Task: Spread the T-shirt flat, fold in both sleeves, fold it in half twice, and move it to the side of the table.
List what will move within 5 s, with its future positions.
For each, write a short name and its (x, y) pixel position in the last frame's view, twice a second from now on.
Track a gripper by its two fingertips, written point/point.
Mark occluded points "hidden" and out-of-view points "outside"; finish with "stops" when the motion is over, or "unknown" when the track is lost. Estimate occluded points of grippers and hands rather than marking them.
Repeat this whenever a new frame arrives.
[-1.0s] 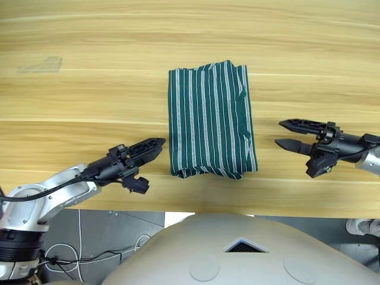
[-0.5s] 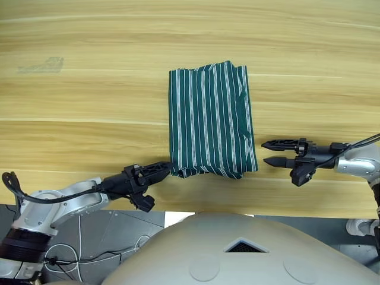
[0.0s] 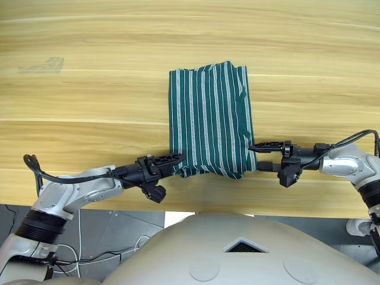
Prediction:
green striped T-shirt: (212, 121) (211, 119) (210, 118) (208, 116) (204, 148) (202, 146) (202, 136) (201, 126) (203, 112) (292, 99) (353, 96)
left gripper: (185, 157)/(180, 168) (180, 155)/(177, 164) (176, 154)/(173, 160) (171, 152)/(170, 156) (175, 200)/(174, 205) (156, 165)/(163, 172) (130, 109)/(148, 120) (104, 53)/(132, 67) (84, 21)/(121, 36) (88, 17)/(128, 28) (106, 24)/(144, 33)
right gripper: (248, 148)/(246, 164) (245, 152)/(244, 164) (242, 156)/(241, 164) (239, 160)/(239, 164) (250, 172)/(250, 176) (246, 148)/(243, 157) (238, 115)/(232, 131) (230, 83)/(221, 105) (205, 78)/(202, 101) (300, 76)/(286, 93) (357, 65)/(332, 75)

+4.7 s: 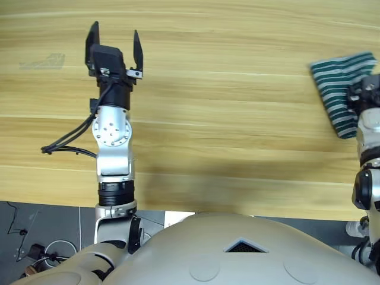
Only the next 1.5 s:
green striped T-shirt: (350, 94) (355, 98) (361, 102) (365, 105)
left gripper: (97, 21)/(136, 30) (111, 26)/(150, 35) (126, 30)/(163, 40) (135, 33)/(172, 43)
right gripper: (372, 74)/(348, 87) (347, 59)/(321, 68) (322, 44)/(295, 48) (307, 35)/(279, 37)

